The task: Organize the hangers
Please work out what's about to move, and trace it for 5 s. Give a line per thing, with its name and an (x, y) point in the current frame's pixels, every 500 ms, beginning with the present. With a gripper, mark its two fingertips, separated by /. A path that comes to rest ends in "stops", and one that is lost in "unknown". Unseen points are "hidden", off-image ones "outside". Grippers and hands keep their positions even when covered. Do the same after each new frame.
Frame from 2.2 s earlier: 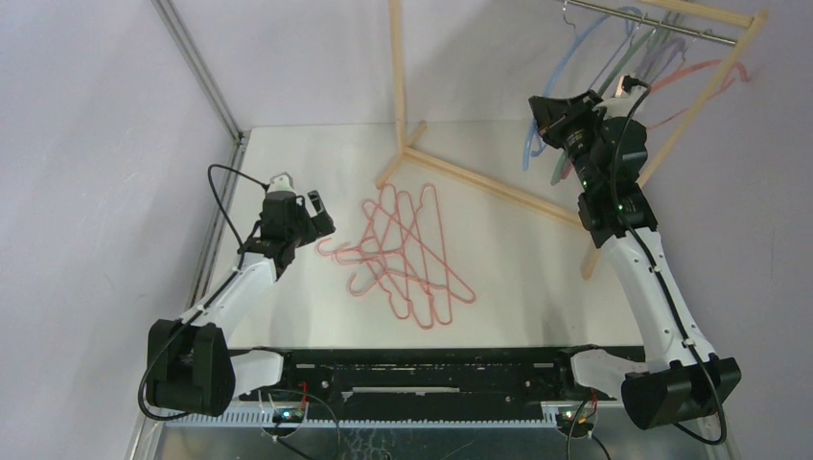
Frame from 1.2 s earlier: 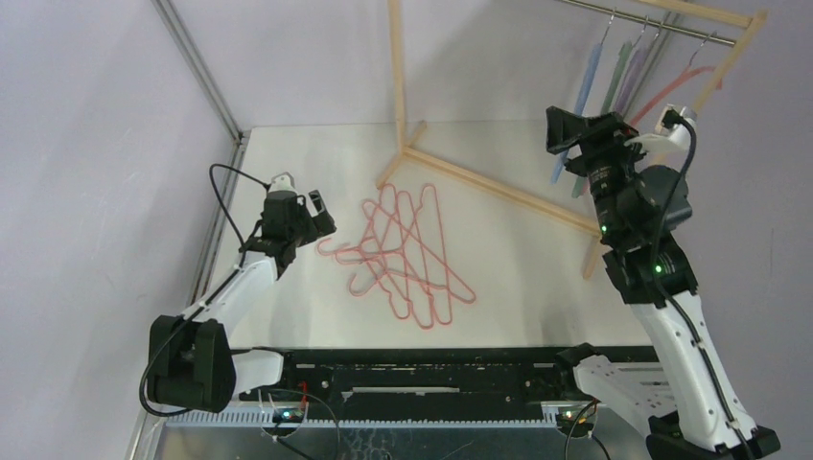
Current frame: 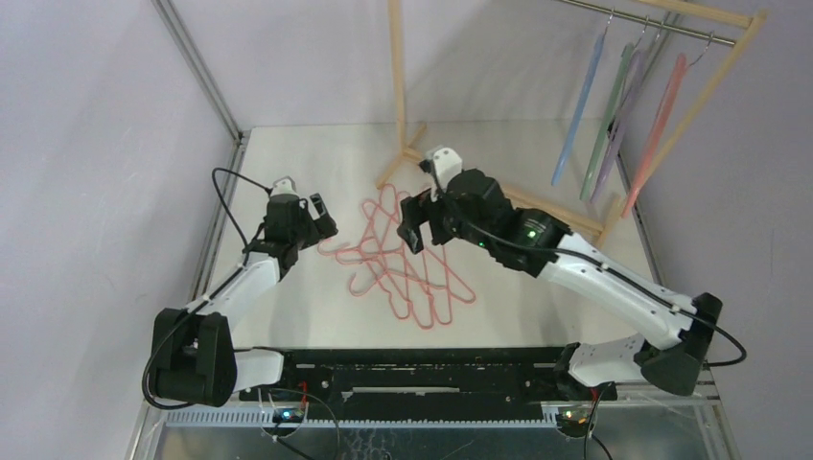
green plastic hanger: (608, 112) (610, 103) (610, 113) (611, 113) (613, 111) (615, 108) (617, 111) (618, 111) (619, 110) stops
purple plastic hanger: (619, 116) (622, 108) (625, 116) (626, 116) (627, 115) (629, 113) (631, 114) (634, 113) (637, 112) stops
thick pink plastic hanger: (656, 125) (662, 120) (672, 126) (677, 126) (678, 123) (676, 120) (674, 122) (671, 122) stops
thin pink wire hanger: (406, 260) (406, 260) (406, 260) (408, 266) (409, 269) (409, 269) (409, 269) (408, 271) (410, 255) (420, 199) (460, 124)
robot's right gripper: (399, 231)/(432, 211) (396, 275)/(410, 263) (415, 270)/(422, 264) (433, 290)/(444, 279) (427, 279)/(440, 266) (411, 293)/(421, 280) (410, 299)/(419, 288) (413, 296)/(417, 291) (416, 288)/(416, 288) (403, 242)/(403, 242) (450, 139)/(450, 139)

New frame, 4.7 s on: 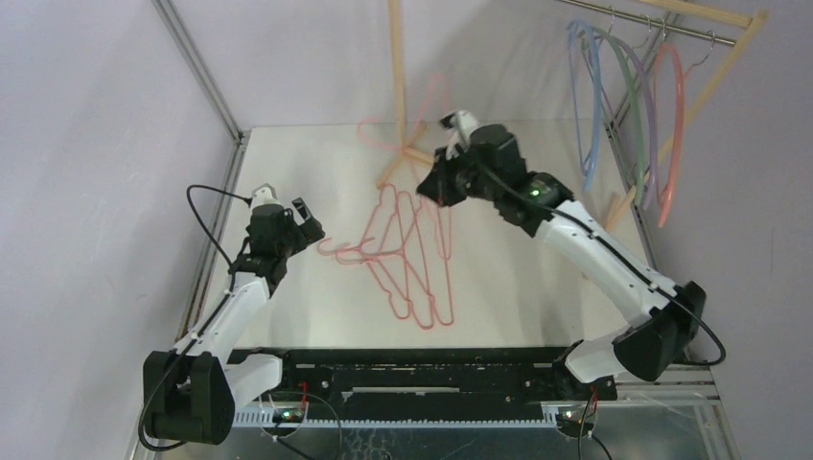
blue plastic hanger: (586, 98) (588, 95) (588, 94) (601, 96) (612, 101) (615, 102) (611, 103) stops
thin pink wire hanger: (426, 163) (491, 90) (500, 70) (529, 64) (550, 64) (550, 49) (540, 46) (537, 51) (531, 52) stops
robot's right gripper: (420, 189)/(420, 189) (470, 110)/(470, 110) (480, 85)/(480, 85) (509, 76)/(509, 76) (526, 81)/(526, 81) (526, 92)/(534, 98) (463, 94)/(489, 98) (384, 254)/(402, 237) (402, 285)/(416, 273) (410, 275)/(423, 265) (411, 275)/(423, 266)

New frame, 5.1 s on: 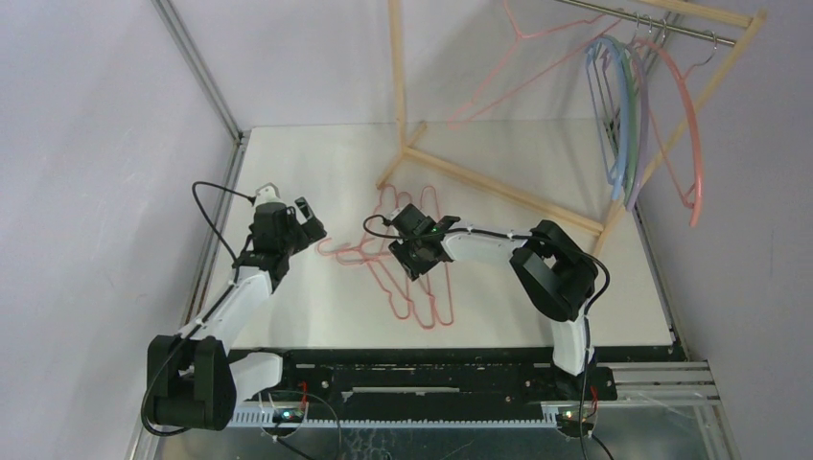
green plastic hanger: (625, 112) (625, 111) (626, 112) (623, 108) (626, 110) (624, 107) (624, 108) (623, 109) (622, 108) (615, 107) (610, 105)
thin pink wire hanger: (530, 55) (531, 53) (524, 56) (490, 56) (490, 67) (504, 66) (506, 68) (506, 69) (509, 69) (516, 67) (519, 67)
thin pink wire hanger: (418, 255) (421, 246) (424, 221) (426, 181) (434, 157) (468, 164) (495, 165) (517, 135) (541, 95) (553, 72) (554, 70)
robot's right gripper: (412, 274)/(423, 266) (415, 273)/(415, 273) (417, 239)/(417, 239) (416, 198)/(416, 198) (427, 167)/(427, 167) (458, 179)/(458, 179) (481, 195)/(481, 195) (504, 151)/(504, 151) (523, 109)/(523, 109) (532, 83)/(532, 83) (535, 74)/(535, 74)

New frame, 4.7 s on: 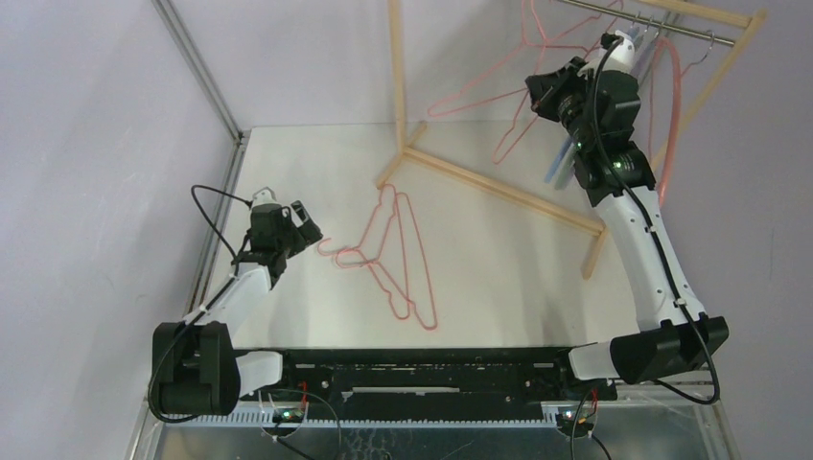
blue plastic hanger: (597, 99) (602, 99) (597, 92) (568, 77) (543, 68) (544, 68) (574, 77) (595, 81) (600, 85) (605, 88) (607, 89)
green plastic hanger: (610, 105) (610, 105) (610, 105) (602, 102) (596, 95) (599, 96) (620, 106) (639, 106) (644, 105) (640, 106) (632, 104)
purple plastic hanger: (622, 109) (622, 108) (622, 108) (615, 105) (610, 99) (615, 99) (632, 109) (646, 109) (653, 109) (651, 110) (645, 109)
thin pink wire hanger: (518, 67) (519, 66) (516, 65) (499, 64) (480, 65) (485, 65) (496, 65) (493, 66) (488, 65) (493, 64) (495, 65)
thin pink wire hanger: (549, 71) (558, 69) (554, 66) (520, 62) (491, 60) (497, 65) (517, 71) (513, 68) (514, 70) stops
robot's right gripper: (533, 79)/(533, 79) (544, 73)/(544, 73) (546, 75)/(546, 75) (505, 68)/(505, 68) (483, 60)/(483, 60) (487, 75)/(500, 81) (513, 77)/(529, 84) (519, 69)/(550, 82) (514, 75)/(548, 83) (478, 118)/(513, 114) (398, 234)/(419, 217)

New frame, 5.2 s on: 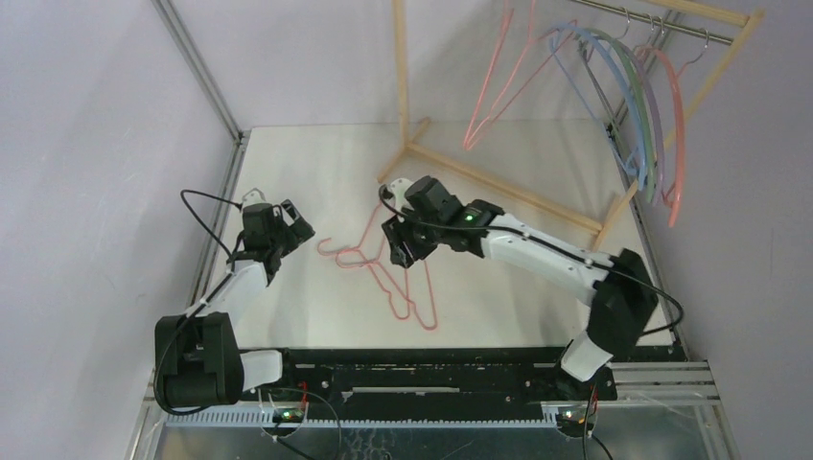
thin pink wire hanger: (396, 262) (396, 262) (396, 262) (397, 261) (397, 261) (398, 261) (405, 243) (427, 224) (471, 216) (475, 208) (469, 140)
robot's right gripper: (392, 261)/(407, 248) (379, 280)/(390, 270) (384, 283)/(394, 274) (394, 279)/(402, 271) (400, 294)/(407, 287) (406, 291)/(406, 291) (411, 254)/(411, 254) (433, 248)/(433, 248) (488, 244)/(488, 244) (499, 259)/(499, 259) (474, 164)/(474, 164)

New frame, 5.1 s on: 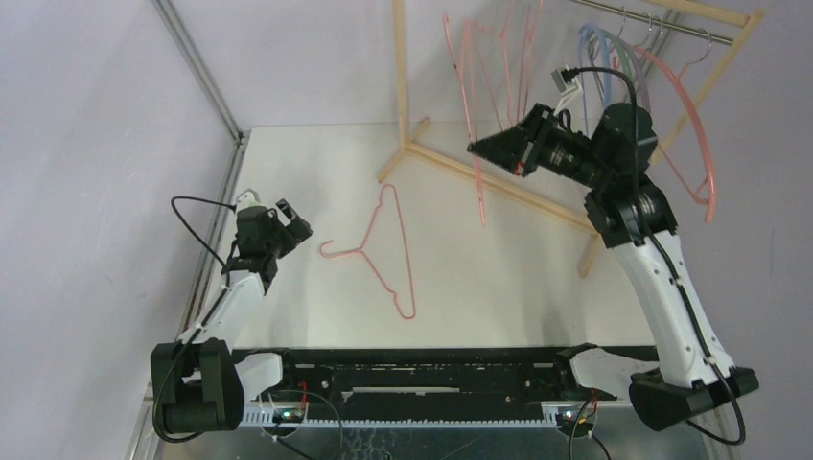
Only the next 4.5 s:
thin pink wire hanger: (495, 74) (506, 76) (517, 76) (523, 74) (523, 71) (529, 71) stops
thin pink wire hanger: (526, 72) (513, 71) (495, 68) (497, 65) (501, 67) (502, 67) stops
thin pink wire hanger: (466, 114) (471, 73) (477, 53) (493, 57) (490, 64) (485, 66) (499, 66) (487, 65) (497, 68) (495, 67)
robot's right gripper: (471, 145)/(471, 145) (453, 91)/(453, 91) (465, 72)/(465, 72) (480, 72)/(480, 72) (491, 80)/(493, 82) (471, 86)/(489, 92) (377, 201)/(395, 187) (369, 278)/(381, 266) (374, 286)/(384, 275) (377, 282)/(387, 273)

